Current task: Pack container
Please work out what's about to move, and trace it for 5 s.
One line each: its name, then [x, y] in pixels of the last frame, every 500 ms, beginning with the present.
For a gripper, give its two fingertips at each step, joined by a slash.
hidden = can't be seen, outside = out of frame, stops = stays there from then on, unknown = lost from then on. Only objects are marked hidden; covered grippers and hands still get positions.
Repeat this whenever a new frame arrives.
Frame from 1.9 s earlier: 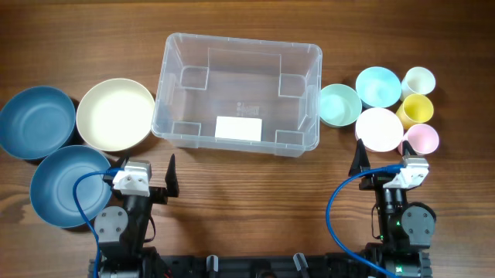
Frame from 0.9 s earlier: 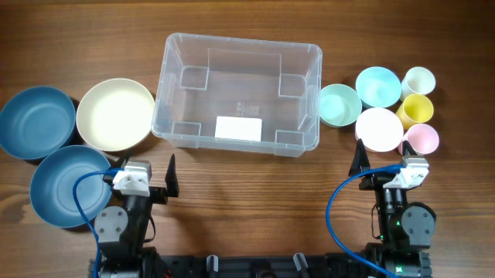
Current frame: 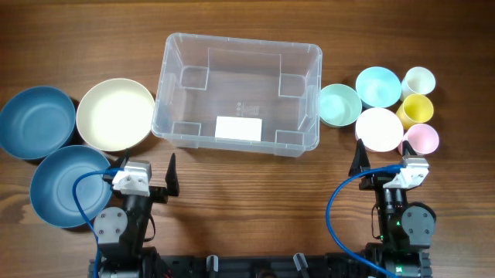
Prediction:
robot's left gripper: [130, 149]/[172, 154] [100, 152]/[145, 144] [116, 148]/[159, 143] [86, 215]/[103, 173] [100, 232]/[97, 195] [98, 216]/[87, 177] [63, 219]/[61, 176] [89, 234]/[88, 192] [87, 245]/[82, 207] [87, 239]/[84, 210] [85, 234]/[83, 216]

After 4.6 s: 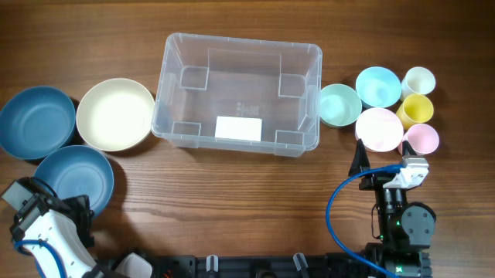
large dark blue bowl: [72, 186] [76, 187] [79, 188] [77, 185] [64, 154] [114, 91] [185, 63] [220, 74] [222, 92] [221, 95] [219, 99]
robot's left gripper: [86, 238]/[84, 211] [84, 235]/[82, 217] [85, 228]/[85, 227] [84, 229]/[84, 229] [62, 201]/[62, 200] [90, 126]/[90, 126] [164, 78]/[164, 78] [178, 88]/[178, 88] [186, 94]/[186, 94] [184, 93]/[184, 93] [174, 91]/[185, 92]

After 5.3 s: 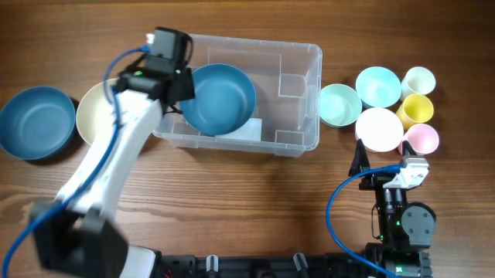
large cream bowl: [116, 114] [116, 114] [116, 114] [116, 114] [89, 86] [151, 66] [227, 96] [223, 100] stops
robot's left gripper: [164, 84]/[178, 83] [59, 141]/[78, 111] [97, 162]/[107, 139] [108, 152]/[108, 152] [75, 129]/[75, 129] [120, 101]/[120, 101] [187, 102]/[187, 102] [175, 101]/[192, 99] [92, 110]/[113, 93] [25, 181]/[25, 154] [40, 176]/[40, 156]

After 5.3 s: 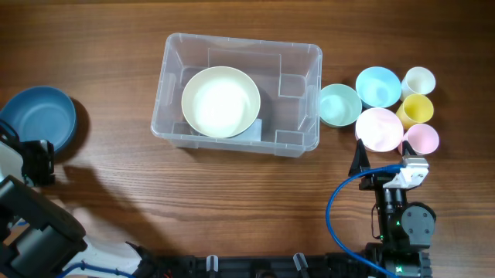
large dark blue bowl: [36, 123] [39, 122] [42, 120] [44, 119] [66, 87] [141, 27] [240, 71] [224, 92] [222, 101] stops
robot's left gripper: [52, 176]/[51, 158] [54, 164]/[53, 149] [48, 160]/[47, 145] [50, 154]/[50, 153] [46, 125]/[46, 125] [123, 50]/[123, 50] [201, 84]/[202, 84] [181, 95]/[193, 89] [156, 81]/[173, 72] [50, 130]/[77, 92] [44, 133]/[70, 95]

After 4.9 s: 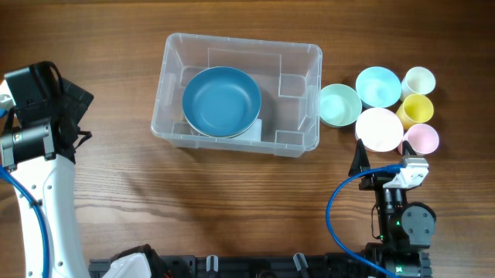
small pink bowl: [379, 130] [379, 130] [379, 130] [379, 130] [379, 130] [377, 129] [370, 128] [361, 127] [340, 112] [295, 74] [278, 73]
robot's right gripper: [361, 140]/[403, 142] [363, 139]/[400, 143] [374, 118]/[414, 132] [387, 139]/[414, 158] [386, 142]/[409, 172] [381, 135]/[395, 161] [381, 146]/[383, 148] [388, 142]/[388, 142] [367, 116]/[367, 116] [320, 58]/[321, 58] [299, 70]/[300, 70]

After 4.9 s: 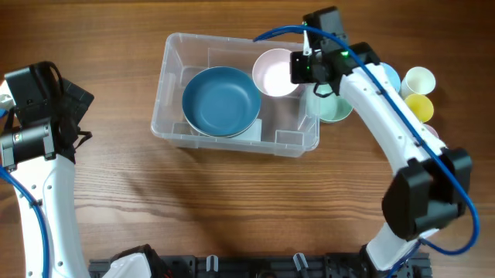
small pink bowl: [278, 73] [279, 75] [280, 81] [281, 88] stops
small mint green bowl: [330, 101] [330, 101] [330, 101] [330, 101] [330, 101] [330, 101] [329, 104] [328, 108] [328, 109] [328, 112] [346, 106]
robot's right gripper: [302, 67]/[302, 67] [301, 72]/[302, 72] [300, 72]/[307, 71] [340, 77]/[361, 81] [357, 101]/[371, 111] [348, 109]/[357, 117] [343, 118]/[345, 120] [368, 109]/[370, 110] [355, 110]/[366, 119] [344, 120]/[344, 120] [367, 118]/[367, 118]

